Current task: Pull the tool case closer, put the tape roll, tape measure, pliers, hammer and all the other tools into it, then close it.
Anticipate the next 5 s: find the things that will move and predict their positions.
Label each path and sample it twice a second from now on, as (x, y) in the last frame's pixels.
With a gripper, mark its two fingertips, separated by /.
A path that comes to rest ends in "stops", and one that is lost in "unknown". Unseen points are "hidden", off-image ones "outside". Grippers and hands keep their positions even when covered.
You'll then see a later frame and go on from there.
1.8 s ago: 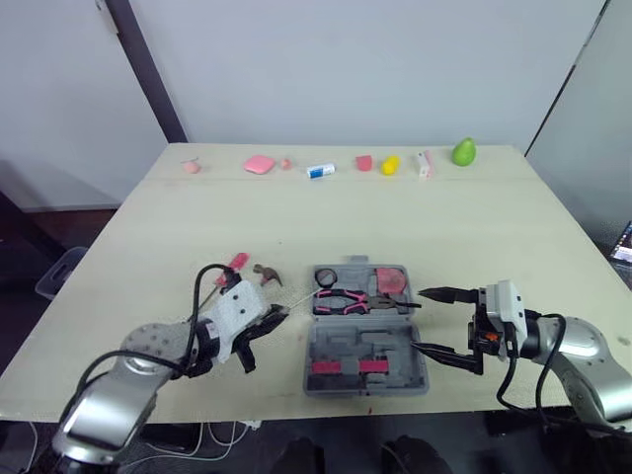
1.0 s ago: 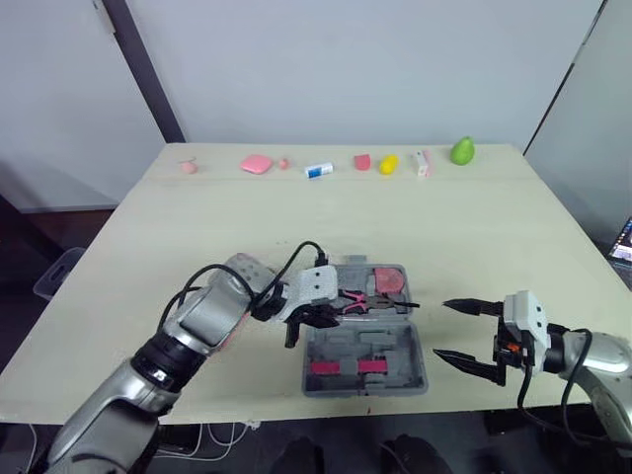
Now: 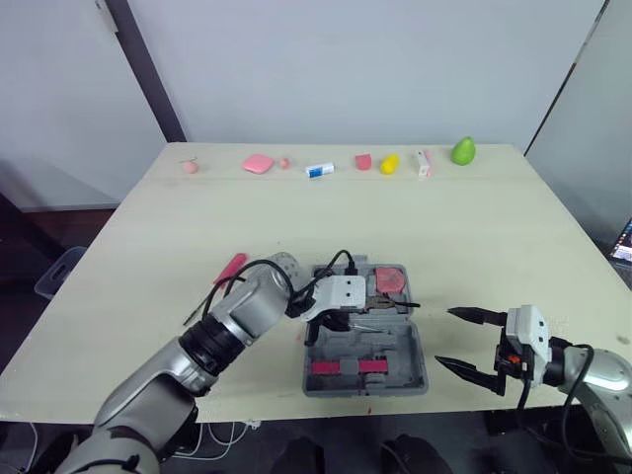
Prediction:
left gripper: (350, 322)/(351, 330) (353, 323)/(354, 331) (354, 320)/(355, 327) (354, 315)/(355, 321) (354, 310)/(355, 315) (355, 321)/(357, 326) (356, 322)/(357, 327) (339, 301)/(342, 310) (250, 301)/(266, 316) (177, 329)/(210, 346) (182, 320)/(218, 336)
right gripper: (446, 310)/(433, 356) (445, 309)/(433, 355) (444, 307)/(432, 353) (443, 304)/(431, 350) (442, 302)/(430, 348) (443, 304)/(430, 349) (447, 304)/(433, 348) (466, 297)/(445, 335) (508, 312)/(480, 336) (539, 338)/(507, 359) (527, 332)/(499, 358)

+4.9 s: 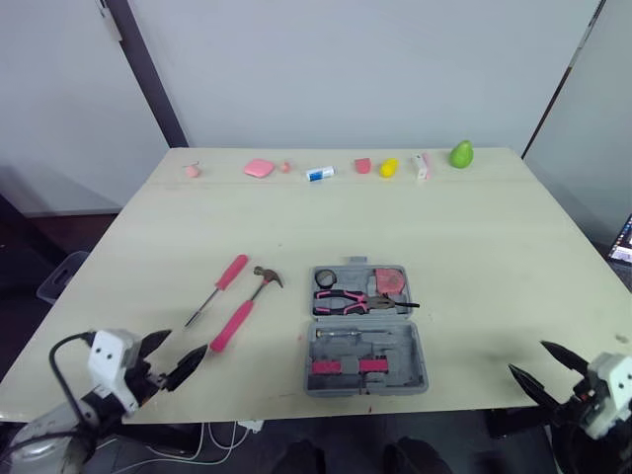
pink-handled hammer: (248, 307) (248, 307) (248, 306) (248, 305) (272, 307) (301, 309) (330, 314) (353, 333) (366, 342) (374, 342) (369, 350)
left gripper: (172, 329)/(208, 345) (221, 285)/(254, 301) (250, 275)/(278, 288) (262, 276)/(272, 281) (293, 283)/(298, 289) (331, 292)/(335, 300) (365, 304)/(368, 314) (390, 329)/(392, 338) (403, 344)/(404, 351) (408, 346)/(409, 355) (409, 343)/(409, 363)
right gripper: (540, 341)/(509, 363) (476, 298)/(458, 338) (456, 292)/(440, 334) (453, 290)/(438, 333) (453, 291)/(438, 335) (454, 294)/(440, 338) (456, 298)/(442, 342) (464, 306)/(452, 350) (466, 311)/(455, 355) (467, 316)/(454, 361) (468, 317)/(455, 362)

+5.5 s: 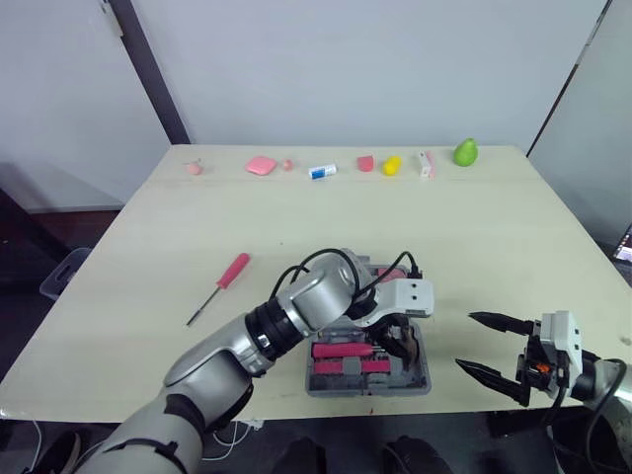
pink-handled screwdriver: (219, 287) (219, 287) (219, 287) (219, 287) (219, 287) (219, 287) (219, 287) (219, 287) (219, 287) (220, 289) (230, 330)
left gripper: (409, 333)/(409, 357) (391, 319)/(394, 325) (366, 333)/(368, 339) (353, 314)/(354, 320) (308, 310)/(315, 319) (215, 330)/(240, 342) (162, 320)/(198, 333) (181, 282)/(217, 292) (209, 276)/(234, 283) (223, 278)/(233, 281) (231, 315)/(243, 316)
right gripper: (468, 315)/(454, 359) (467, 311)/(453, 356) (467, 309)/(453, 353) (473, 306)/(455, 345) (491, 315)/(468, 348) (527, 341)/(499, 368) (529, 341)/(502, 369) (479, 308)/(460, 349) (444, 293)/(430, 343) (442, 290)/(430, 341) (437, 291)/(426, 342)

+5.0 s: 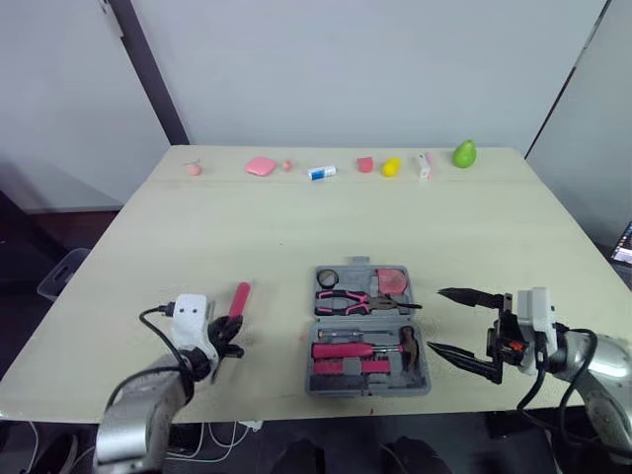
pink-handled screwdriver: (230, 330) (246, 346) (245, 345) (245, 345) (245, 345) (245, 345) (245, 345) (247, 345) (247, 345) (245, 338) (243, 326)
left gripper: (231, 315)/(243, 316) (244, 332)/(257, 332) (239, 325)/(268, 329) (239, 304)/(272, 318) (261, 293)/(262, 328) (275, 305)/(238, 339) (274, 318)/(226, 329) (261, 327)/(245, 327) (253, 328)/(239, 332) (243, 327)/(237, 335) (238, 322)/(245, 334)

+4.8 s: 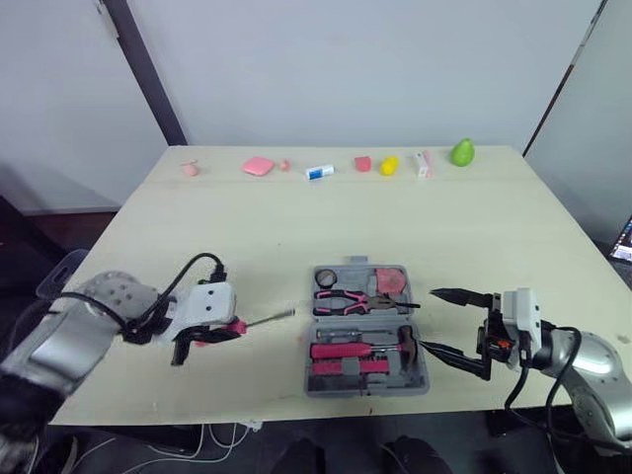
pink-handled screwdriver: (242, 327) (237, 322) (237, 326) (238, 328) (238, 328) (238, 329) (275, 336) (312, 343) (349, 350) (354, 371) (364, 379)
left gripper: (236, 324)/(241, 335) (236, 321)/(244, 327) (229, 318)/(246, 326) (229, 319)/(246, 326) (231, 322)/(246, 326) (232, 325)/(246, 326) (270, 331)/(279, 336) (308, 337)/(313, 347) (347, 343)/(347, 357) (354, 363)/(354, 379) (364, 372)/(366, 388)
right gripper: (430, 291)/(418, 341) (429, 293)/(422, 344) (429, 296)/(424, 346) (430, 297)/(424, 347) (430, 297)/(423, 347) (431, 297)/(423, 347) (439, 299)/(432, 350) (448, 301)/(442, 353) (457, 303)/(452, 355) (458, 312)/(456, 365) (458, 317)/(458, 371)

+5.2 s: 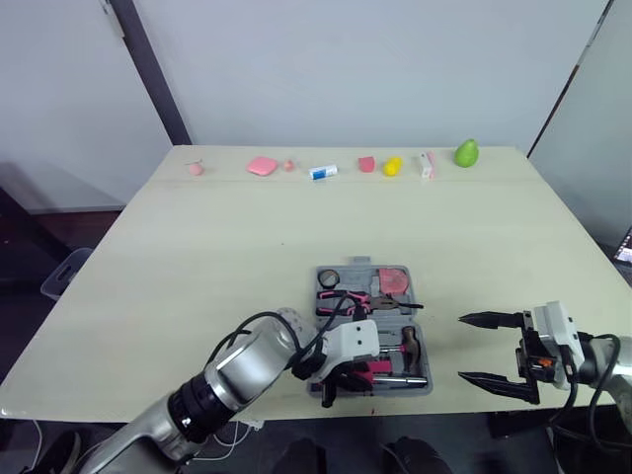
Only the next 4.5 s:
left gripper: (369, 372)/(371, 388) (368, 363)/(370, 415) (373, 367)/(375, 391) (375, 374)/(378, 382) (375, 384)/(377, 390) (371, 354)/(372, 360) (308, 311)/(316, 323) (260, 299)/(275, 317) (246, 302)/(267, 324) (233, 304)/(259, 331)
right gripper: (458, 319)/(457, 372) (458, 321)/(457, 374) (457, 317)/(455, 370) (456, 317)/(454, 369) (456, 319)/(454, 372) (454, 312)/(450, 363) (472, 308)/(456, 347) (486, 305)/(465, 338) (490, 302)/(467, 333) (494, 299)/(469, 329)

